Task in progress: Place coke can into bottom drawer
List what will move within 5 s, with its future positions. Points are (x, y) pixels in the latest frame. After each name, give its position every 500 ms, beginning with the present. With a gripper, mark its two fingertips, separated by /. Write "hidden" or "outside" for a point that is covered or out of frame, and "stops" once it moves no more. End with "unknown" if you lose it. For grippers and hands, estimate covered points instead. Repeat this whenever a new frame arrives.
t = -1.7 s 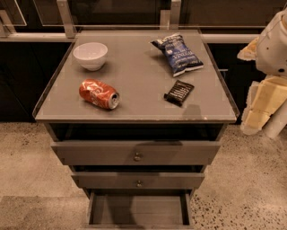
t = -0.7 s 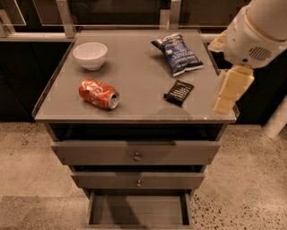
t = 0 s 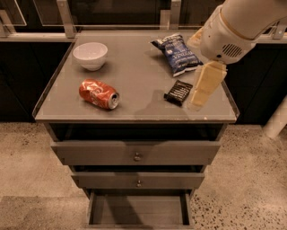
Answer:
robot gripper with yellow fingers: (193, 109)/(189, 44) (179, 109)/(179, 46) (162, 109)/(167, 50) (145, 108)/(153, 54) (127, 106)/(139, 58) (115, 109)/(128, 61) (107, 111)/(119, 66) (101, 113)/(113, 71) (97, 114)/(110, 73) (97, 109)/(107, 78) (96, 104)/(103, 83)

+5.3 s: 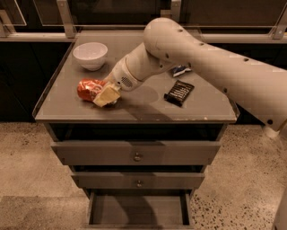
red coke can: (97, 92) (100, 89) (118, 90) (143, 94) (161, 97) (171, 110) (171, 143) (166, 177) (164, 188) (166, 192) (169, 203)
robot gripper with yellow fingers: (96, 103)/(103, 83) (99, 100)/(105, 81) (117, 102)/(123, 81) (141, 109)/(149, 84) (157, 115)/(169, 87) (165, 128)/(179, 100) (165, 157)/(178, 136) (159, 189)/(172, 172) (157, 199)/(170, 184) (159, 201)/(171, 188) (162, 208)/(172, 199)

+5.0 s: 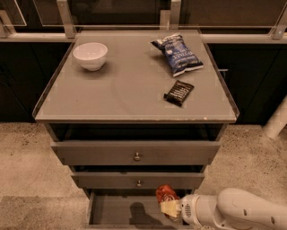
red coke can: (169, 203) (165, 211) (163, 215) (163, 217) (163, 221) (163, 220) (164, 216) (164, 213) stops
robot gripper with yellow fingers: (162, 208)/(172, 199) (159, 214)/(168, 207) (157, 217)/(166, 211) (157, 218)/(166, 213) (158, 221)/(166, 217) (158, 219)/(166, 216) (159, 213)/(166, 212) (159, 210)/(167, 210) (160, 209)/(167, 210) (160, 209)/(167, 210) (158, 207)/(167, 213)

